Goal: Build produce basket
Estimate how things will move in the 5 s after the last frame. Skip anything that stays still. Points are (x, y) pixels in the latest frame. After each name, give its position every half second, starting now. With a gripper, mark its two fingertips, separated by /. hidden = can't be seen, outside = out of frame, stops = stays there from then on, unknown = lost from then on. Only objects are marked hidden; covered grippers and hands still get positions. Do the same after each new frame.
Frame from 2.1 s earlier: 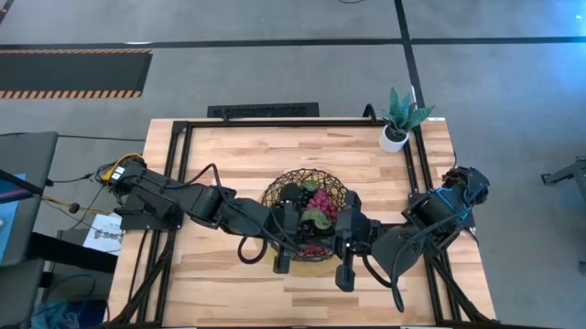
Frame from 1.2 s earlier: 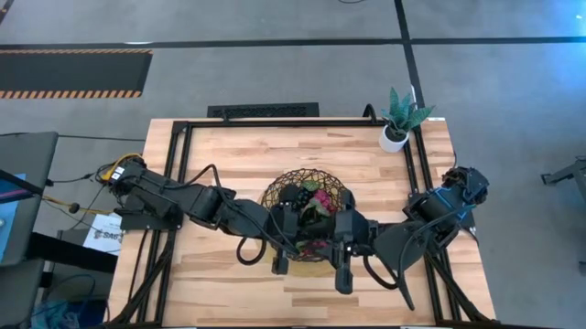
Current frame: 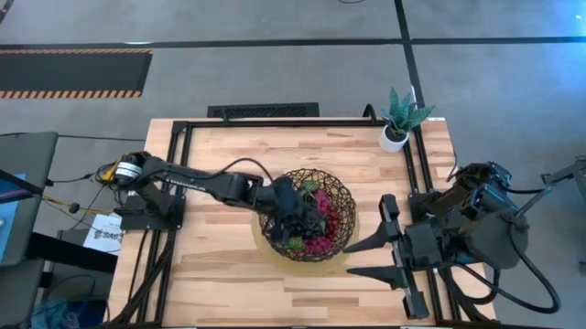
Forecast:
robot's left gripper: (300, 217)/(300, 217) (291, 210)/(291, 210) (279, 219)/(279, 219) (271, 221)/(271, 221) (275, 220)/(275, 226) (278, 217)/(278, 226) (249, 201)/(248, 208) (225, 204)/(225, 205) (228, 198)/(228, 198) (226, 179)/(226, 179) (239, 163)/(239, 163)
robot's right gripper: (348, 270)/(344, 249) (348, 269)/(345, 252) (346, 267)/(344, 250) (345, 264)/(342, 248) (344, 263)/(342, 247) (344, 264)/(342, 248) (390, 226)/(390, 224) (418, 229)/(418, 229) (406, 192)/(406, 192) (415, 156)/(415, 156) (414, 158)/(414, 158)

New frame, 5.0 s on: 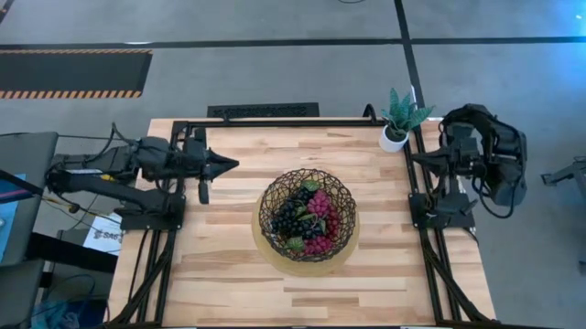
robot's left gripper: (239, 163)/(239, 163) (250, 154)/(250, 154) (254, 156)/(254, 156) (246, 155)/(246, 155) (245, 155)/(245, 155) (246, 161)/(246, 161) (236, 177)/(236, 177) (234, 191)/(234, 191) stops
robot's right gripper: (414, 158)/(414, 158) (418, 147)/(418, 147) (423, 124)/(423, 124) (439, 103)/(439, 103) (397, 128)/(397, 127) (380, 167)/(380, 167) (380, 161)/(380, 161) (361, 171)/(361, 171) (386, 166)/(386, 166) (372, 169)/(372, 169) (368, 172)/(368, 172)

